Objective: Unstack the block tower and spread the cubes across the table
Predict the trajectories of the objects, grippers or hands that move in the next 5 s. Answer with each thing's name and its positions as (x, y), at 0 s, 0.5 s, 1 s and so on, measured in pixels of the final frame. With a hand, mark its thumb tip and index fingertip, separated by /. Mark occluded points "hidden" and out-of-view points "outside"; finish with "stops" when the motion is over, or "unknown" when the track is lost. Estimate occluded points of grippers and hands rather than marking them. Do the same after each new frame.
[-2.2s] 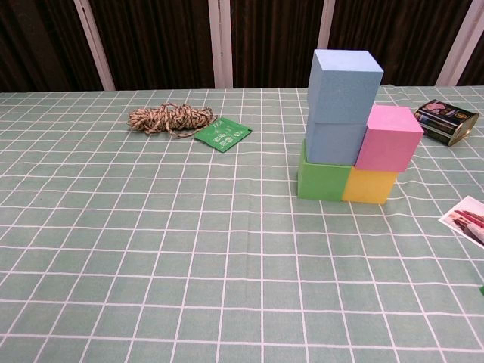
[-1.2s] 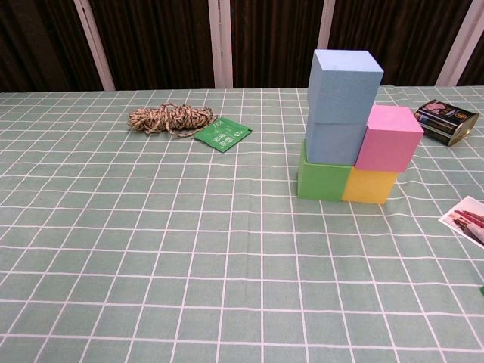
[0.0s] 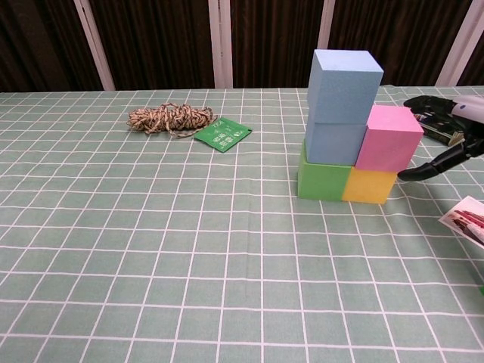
pink cube: (387, 139) (387, 139) (392, 131) (430, 131) (482, 142) (482, 168) (477, 175) stops
yellow cube: (368, 172) (368, 172) (368, 172) (368, 172) (368, 172) (368, 172) (368, 172) (368, 172) (368, 172) (372, 167) (389, 134)
five-fingered robot hand: (399, 175)/(405, 104) (380, 156)/(389, 88) (382, 142)/(394, 80) outside outside outside (461, 161)/(459, 89) (399, 167)/(402, 98) (367, 180)/(375, 115) (368, 177)/(376, 126) (385, 144)/(397, 95)

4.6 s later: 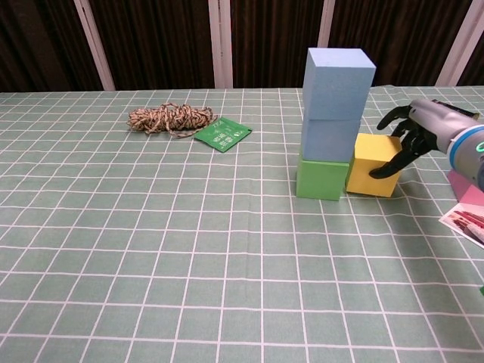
yellow cube: (374, 165) (393, 126) (383, 128) (380, 134) stops
light blue cube: (337, 83) (339, 84) (339, 84) (339, 84) (339, 84) (339, 84) (339, 84) (338, 83) (345, 74) (398, 71) (450, 166)
five-fingered robot hand: (371, 174)/(378, 127) (388, 137)/(401, 87) (381, 137)/(396, 82) (401, 129)/(414, 69) (408, 143)/(400, 79) (393, 136)/(381, 69) (352, 97)/(363, 27) (325, 97)/(336, 29) (325, 87)/(342, 32) (384, 87)/(405, 29) (454, 186)/(434, 99)

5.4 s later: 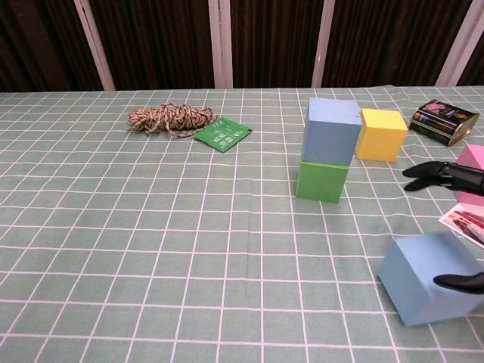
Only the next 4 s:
light blue cube: (331, 131) (331, 131) (331, 131) (331, 131) (330, 129) (298, 117) (228, 184) (176, 223) (166, 230)
five-fingered robot hand: (435, 281)/(403, 173) (409, 191)/(402, 83) (365, 136)/(370, 48) (292, 145)/(299, 73) (288, 135)/(298, 71) (252, 120)/(261, 58) (178, 194)/(188, 121) (152, 211)/(164, 124) (248, 135)/(260, 56)

